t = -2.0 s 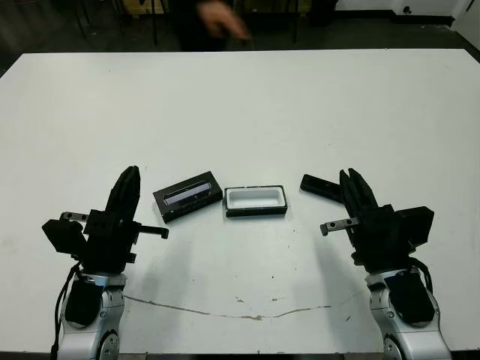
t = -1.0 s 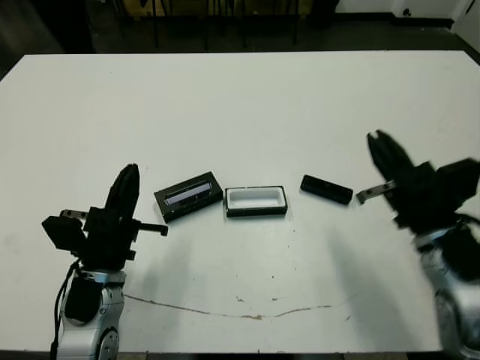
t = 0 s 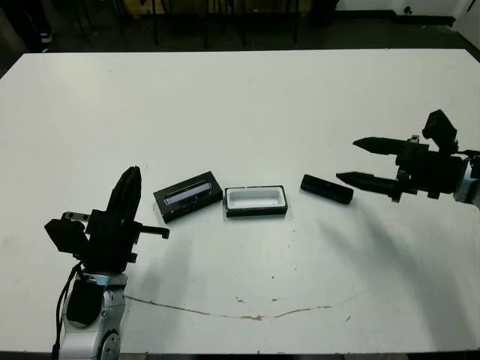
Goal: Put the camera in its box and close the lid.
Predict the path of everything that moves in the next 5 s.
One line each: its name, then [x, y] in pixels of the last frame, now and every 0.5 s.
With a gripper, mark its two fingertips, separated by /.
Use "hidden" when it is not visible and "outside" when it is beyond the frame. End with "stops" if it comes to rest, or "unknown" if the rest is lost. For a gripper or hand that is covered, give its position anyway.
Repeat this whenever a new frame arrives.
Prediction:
small black camera: [326, 189] [326, 189] [326, 189] [326, 189] [327, 189] [328, 189] [330, 188] [314, 152] [279, 171] [267, 184] [261, 190]
right gripper: [335, 175]/[353, 143] [330, 190]/[352, 149] [327, 198]/[347, 160] [322, 206]/[343, 168] [319, 203]/[342, 173] [323, 200]/[339, 178] [326, 198]/[336, 182] [310, 162]/[318, 146] [278, 180]/[281, 162] [269, 190]/[269, 172] [265, 196]/[264, 178]

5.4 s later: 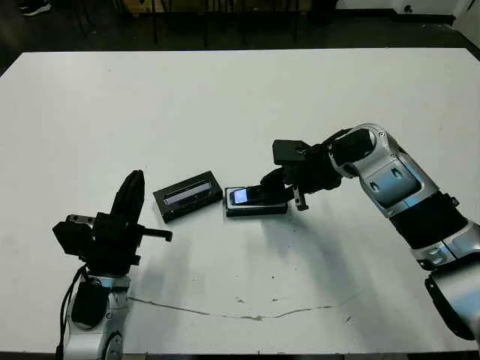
left gripper: [135, 170]/[141, 170] [135, 170]/[141, 170] [134, 170]/[140, 170] [134, 171]/[140, 171] [135, 171]/[141, 171] [135, 171]/[141, 171] [135, 171]/[141, 171] [135, 171]/[141, 171] [135, 171]/[141, 171] [127, 162]/[134, 162] [132, 150]/[142, 157]
right gripper: [263, 200]/[260, 182] [258, 202]/[255, 185] [259, 203]/[253, 184] [263, 202]/[256, 171] [264, 187]/[266, 156] [265, 172]/[277, 142] [266, 173]/[278, 150] [267, 186]/[273, 173] [268, 193]/[270, 186] [308, 153]/[314, 147] [338, 126]/[345, 122]

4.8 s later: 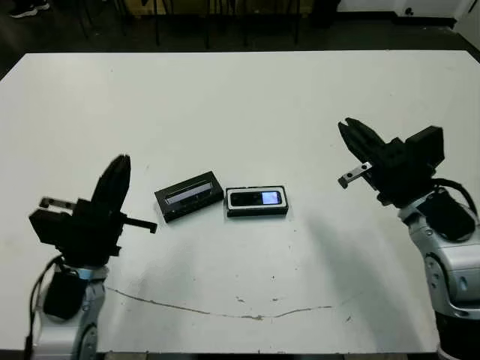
black box lid: [188, 196] [188, 196] [188, 196] [188, 196] [188, 196] [188, 197] [190, 195] [194, 189] [195, 189] [194, 177] [207, 167]
left gripper: [121, 155]/[128, 155] [149, 143]/[162, 160] [176, 131]/[195, 164] [177, 146]/[193, 183] [177, 161]/[191, 202] [177, 175]/[189, 219] [173, 184]/[188, 224] [168, 179]/[190, 205] [169, 184]/[186, 206] [165, 170]/[181, 196] [176, 160]/[191, 186]
right gripper: [338, 123]/[346, 119] [338, 131]/[345, 126] [337, 139]/[343, 134] stops

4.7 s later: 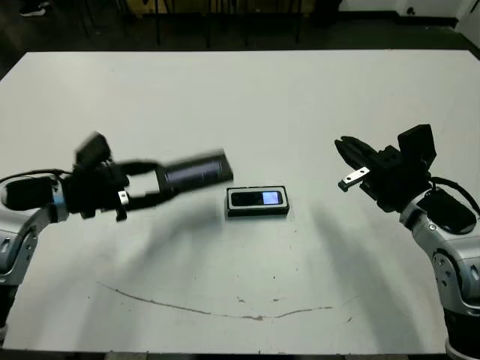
black box lid: [194, 173] [215, 163] [230, 171] [236, 183] [240, 190] [242, 193] [243, 191] [244, 190] [250, 192] [255, 192] [259, 191]
left gripper: [163, 165]/[179, 192] [185, 156]/[200, 182] [202, 161]/[213, 188] [210, 172]/[219, 199] [214, 179]/[223, 205] [216, 184]/[226, 210] [218, 186]/[227, 212] [220, 187]/[229, 215] [224, 187]/[233, 215] [228, 188]/[237, 216] [231, 188]/[241, 216]

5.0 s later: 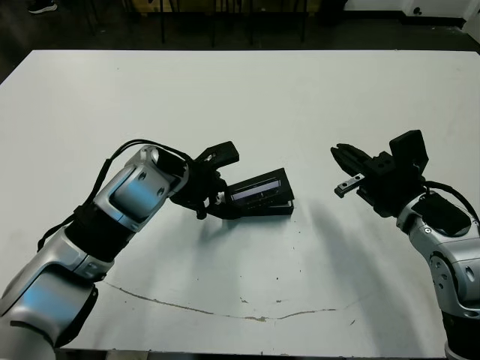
black box lid: [259, 191] [264, 195] [265, 197] [264, 200] [258, 200] stops
left gripper: [231, 188]/[241, 216] [237, 191]/[245, 218] [239, 191]/[245, 218] [242, 188]/[248, 222] [247, 178]/[256, 233] [220, 171]/[227, 224] [178, 169]/[187, 222] [228, 158]/[241, 183] [273, 184]/[277, 187] [280, 188]/[283, 192] [223, 169]/[227, 173]
right gripper: [331, 148]/[337, 144] [329, 148]/[335, 145] [329, 148]/[335, 144] [328, 149]/[334, 145] [328, 150]/[334, 146] [328, 150]/[334, 146] [328, 151]/[334, 147] [334, 147]/[341, 143] [341, 143]/[347, 140] [338, 145]/[345, 141] [334, 148]/[341, 144]

